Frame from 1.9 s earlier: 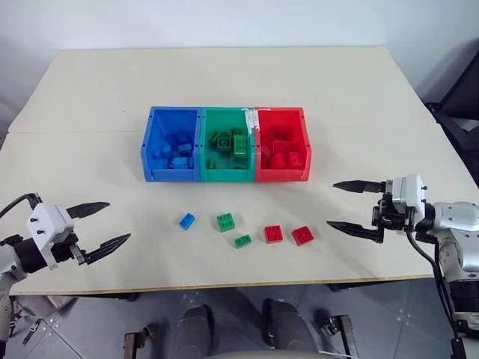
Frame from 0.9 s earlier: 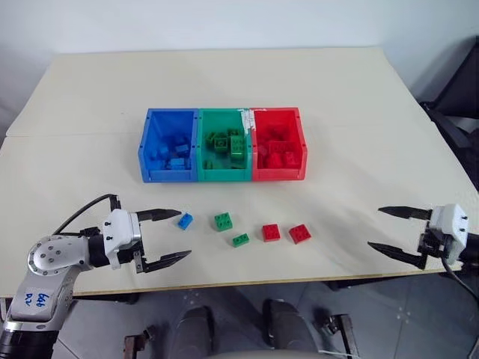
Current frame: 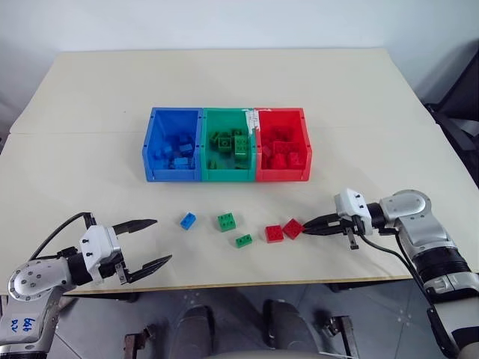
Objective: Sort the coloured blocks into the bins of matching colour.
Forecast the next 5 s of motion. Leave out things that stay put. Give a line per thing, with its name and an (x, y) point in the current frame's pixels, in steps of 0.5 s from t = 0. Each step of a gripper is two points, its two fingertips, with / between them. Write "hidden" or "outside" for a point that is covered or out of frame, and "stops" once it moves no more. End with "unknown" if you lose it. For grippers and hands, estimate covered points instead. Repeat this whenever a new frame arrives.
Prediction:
red square block: (293, 229) (290, 227) (289, 228) (290, 219) (288, 133) (277, 137) (279, 144) (272, 144) (273, 144) (276, 144) (270, 144)
red square block: (274, 233) (272, 233) (271, 234) (268, 234) (264, 234) (265, 235) (268, 234) (262, 233) (264, 234) (266, 231) (286, 121)
left gripper: (157, 221)/(172, 256) (165, 217)/(180, 251) (179, 219)/(191, 256) (181, 214)/(193, 251) (162, 195)/(182, 226) (156, 188)/(179, 219) (186, 202)/(197, 239) (187, 213)/(194, 252) (170, 230)/(181, 269) (171, 227)/(183, 266) (188, 190)/(204, 224)
right gripper: (302, 226)/(302, 232) (306, 206)/(308, 221) (283, 212)/(295, 238) (289, 209)/(294, 229) (292, 130)/(286, 145) (290, 119)/(277, 143) (346, 186)/(338, 220) (321, 207)/(322, 245) (268, 219)/(280, 252) (266, 222)/(269, 239) (292, 120)/(281, 132)

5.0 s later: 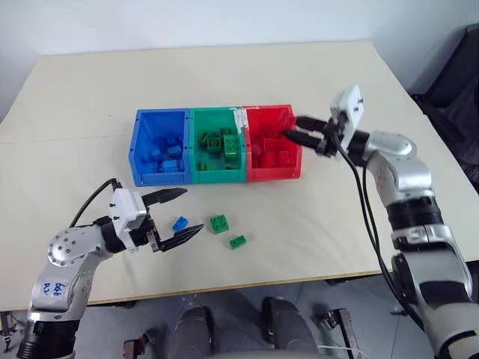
red square block: (286, 121) (284, 128) (282, 135) (280, 136) (280, 136) (278, 136) (276, 136) hidden hidden (274, 136) (279, 136)
small green block: (237, 242) (239, 242) (241, 243) (241, 243) (241, 243) (240, 243) (242, 237) (226, 146) (219, 158) (217, 168) (223, 168)
left gripper: (188, 190)/(204, 224) (175, 196)/(191, 231) (163, 202)/(178, 237) (169, 214)/(181, 251) (165, 223)/(177, 259) (163, 231)/(177, 269) (165, 225)/(179, 262) (166, 200)/(186, 233) (162, 197)/(183, 230) (130, 212)/(149, 242) (160, 211)/(173, 246)
right gripper: (292, 120)/(281, 132) (308, 149)/(300, 172) (324, 178)/(320, 211) (314, 200)/(314, 235) (269, 211)/(276, 246) (241, 231)/(248, 258) (241, 231)/(243, 245) (229, 144)/(224, 154) (240, 133)/(234, 164) (303, 182)/(301, 220) (325, 203)/(325, 244)

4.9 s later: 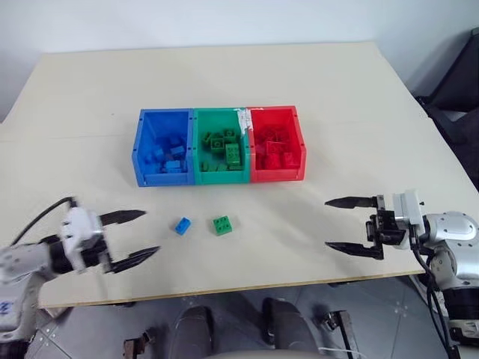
large green block: (222, 225) (223, 225) (229, 221) (231, 166) (225, 143) (219, 152) stops
small blue block: (183, 226) hidden hidden (201, 220) (199, 221) (197, 222) (195, 223) (194, 223) (196, 225) (181, 188) (171, 164)
left gripper: (147, 212)/(160, 247) (212, 207)/(222, 241) (222, 213)/(228, 232) (224, 163)/(234, 176) (221, 125)/(240, 144) (175, 156)/(198, 181) (99, 212)/(124, 239) (153, 214)/(175, 241) (191, 217)/(203, 232) (179, 183)/(189, 191) (165, 135)/(183, 148)
right gripper: (324, 203)/(325, 243) (328, 203)/(325, 245) (326, 201)/(322, 242) (349, 174)/(333, 211) (361, 162)/(339, 195) (336, 171)/(322, 207) (298, 181)/(296, 221) (297, 196)/(298, 237) (295, 203)/(298, 245) (300, 176)/(293, 217) (305, 158)/(290, 196)

